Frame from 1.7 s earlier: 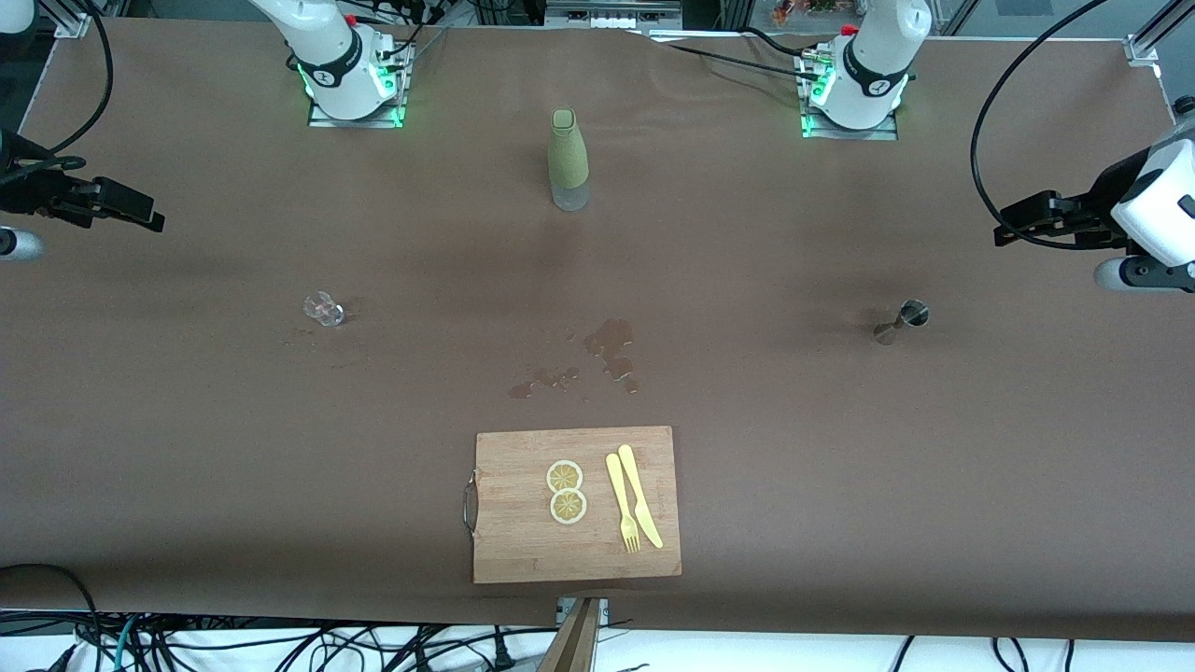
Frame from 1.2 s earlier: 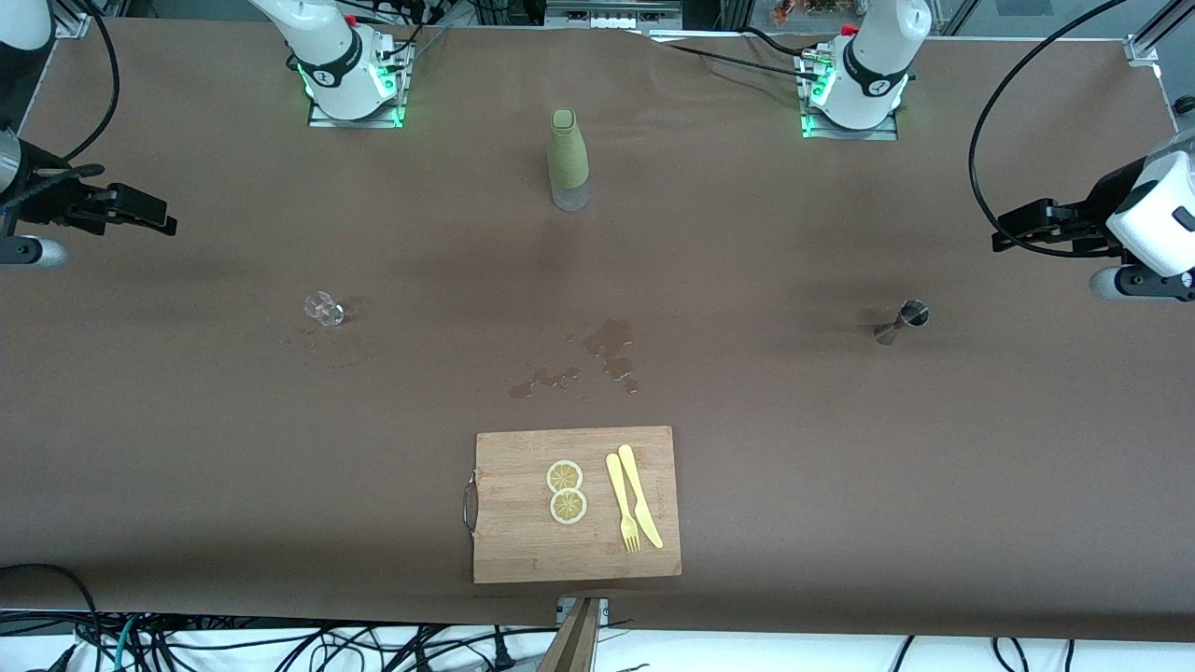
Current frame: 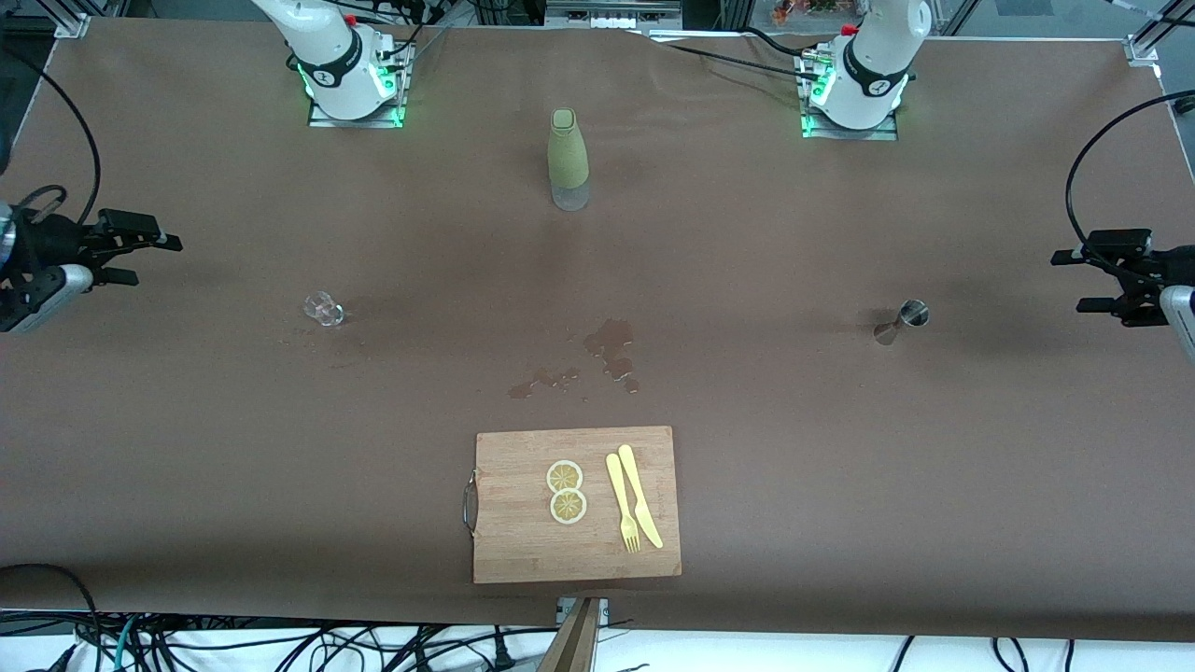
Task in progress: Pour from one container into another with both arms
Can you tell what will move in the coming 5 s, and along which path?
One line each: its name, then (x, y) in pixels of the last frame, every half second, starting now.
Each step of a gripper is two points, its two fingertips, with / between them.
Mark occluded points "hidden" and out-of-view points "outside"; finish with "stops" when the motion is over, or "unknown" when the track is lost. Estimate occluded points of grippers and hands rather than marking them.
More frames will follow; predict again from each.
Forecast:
small clear glass cup: (325, 310) (325, 310) (325, 310) (325, 310) (325, 310) (325, 310) (325, 310) (324, 310) (332, 318) (385, 333) (442, 359)
metal jigger: (902, 323) (902, 323) (902, 323) (902, 323) (902, 323) (902, 323) (901, 320) (900, 315) (901, 319) (857, 335) (760, 353)
robot's left gripper: (1053, 260)/(1077, 303) (1023, 260)/(1024, 310) (971, 272)/(972, 323) (935, 290)/(941, 338) (906, 294)/(911, 340) (892, 294)/(895, 340) (888, 300)/(890, 334) (886, 312)/(887, 322) (886, 315)/(887, 326) (861, 331)/(861, 342) (746, 351)/(745, 362)
robot's right gripper: (137, 278)/(177, 246) (175, 310)/(190, 260) (224, 334)/(227, 281) (274, 347)/(278, 299) (304, 338)/(306, 292) (321, 335)/(321, 290) (347, 329)/(344, 286) (354, 314)/(353, 300) (360, 318)/(360, 312) (414, 329)/(412, 322) (475, 354)/(473, 347)

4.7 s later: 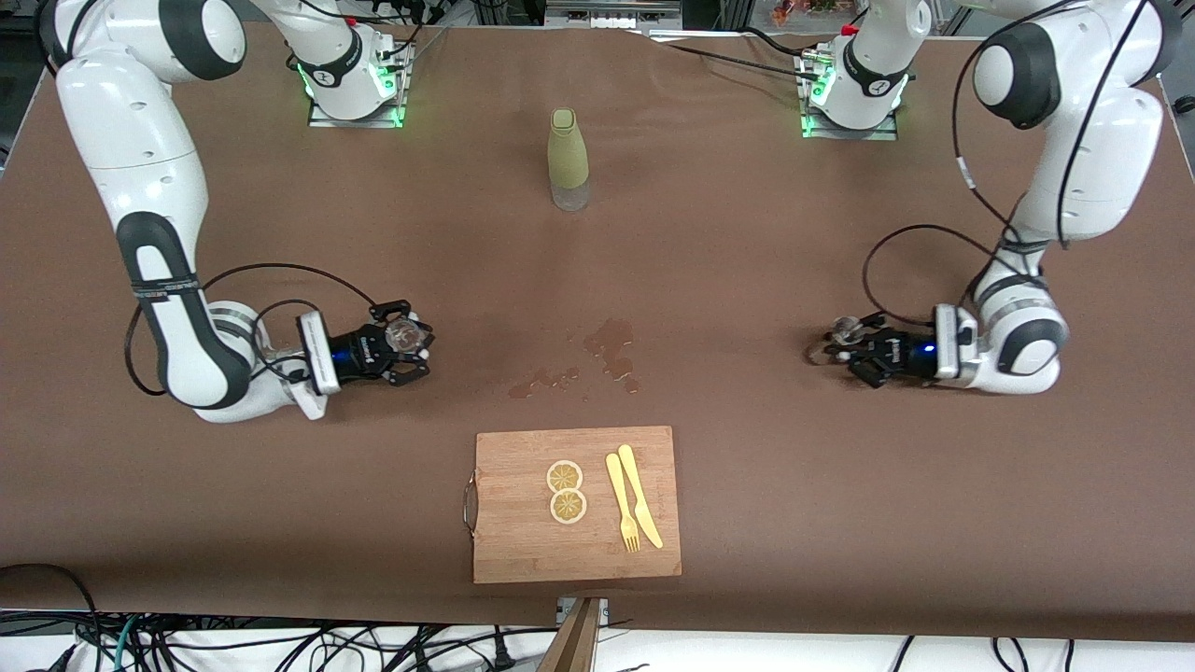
small clear glass cup: (407, 338) (461, 366) (527, 362) (556, 342) (572, 334) stops
metal jigger: (836, 342) (727, 357) (660, 358) (625, 356) (602, 354) (594, 352) stops
robot's left gripper: (825, 338)/(825, 349) (717, 354)/(716, 365) (647, 355)/(645, 366) (614, 350)/(613, 361) (597, 351)/(597, 362) (589, 345)/(587, 356) stops
robot's right gripper: (441, 332)/(439, 325) (495, 363)/(493, 356) (556, 361)/(555, 354) (575, 339)/(574, 332) (588, 327)/(587, 320) (583, 327)/(582, 320) (581, 324)/(580, 317) (575, 326)/(574, 319) (571, 329)/(570, 322) stops

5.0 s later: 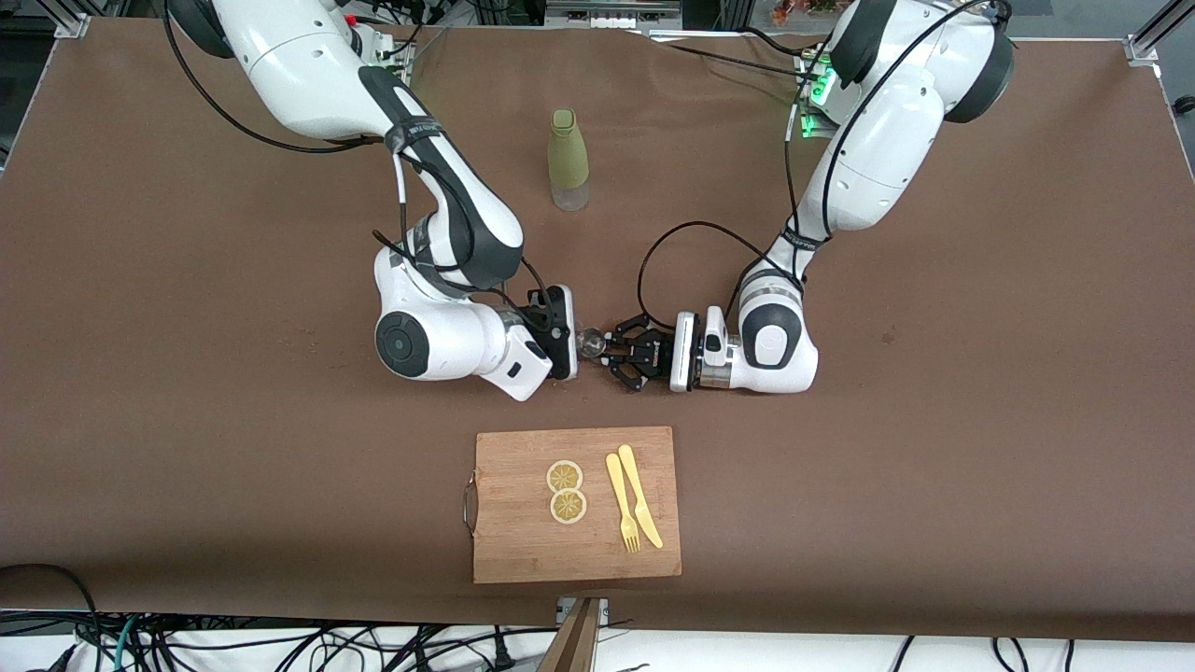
small clear glass cup: (575, 336) (579, 334) (578, 334) (572, 337) (546, 343) (458, 357) (391, 359) (341, 349) (327, 338) stops
metal jigger: (590, 349) (590, 349) (590, 349) (590, 349) (591, 350) (621, 358) (714, 374) (811, 368) (884, 347) (906, 327) (906, 317)
robot's left gripper: (586, 342)/(585, 353) (586, 342)/(585, 353) (587, 342)/(585, 353) (587, 342)/(585, 353) (587, 342)/(585, 353) (607, 355)/(606, 366) (693, 372)/(692, 383) (805, 365)/(804, 376) (874, 346)/(874, 357) (897, 322)/(897, 332) (894, 315)/(893, 325)
robot's right gripper: (570, 337)/(569, 329) (571, 334)/(570, 327) (568, 335)/(567, 328) (571, 332)/(570, 325) (557, 344)/(556, 336) (476, 358)/(474, 350) (413, 366)/(411, 359) (362, 347)/(361, 341) (361, 338)/(360, 332) (366, 343)/(360, 317) (340, 343)/(327, 299)

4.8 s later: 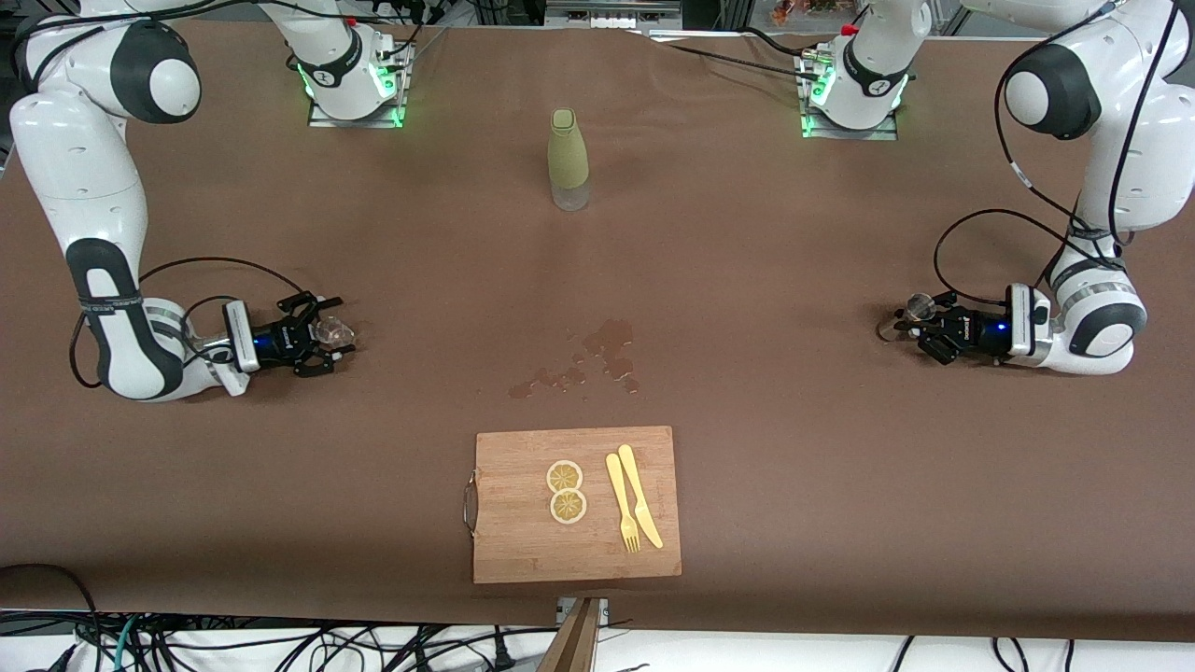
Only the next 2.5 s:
robot's left gripper: (895, 315)/(894, 325) (891, 314)/(890, 324) (900, 312)/(900, 340) (948, 310)/(939, 359) (984, 304)/(982, 350) (974, 297)/(998, 335)
robot's right gripper: (355, 344)/(343, 301) (312, 343)/(297, 297) (287, 345)/(271, 297) (205, 343)/(201, 292) (139, 323)/(170, 277) (99, 248)/(163, 225)

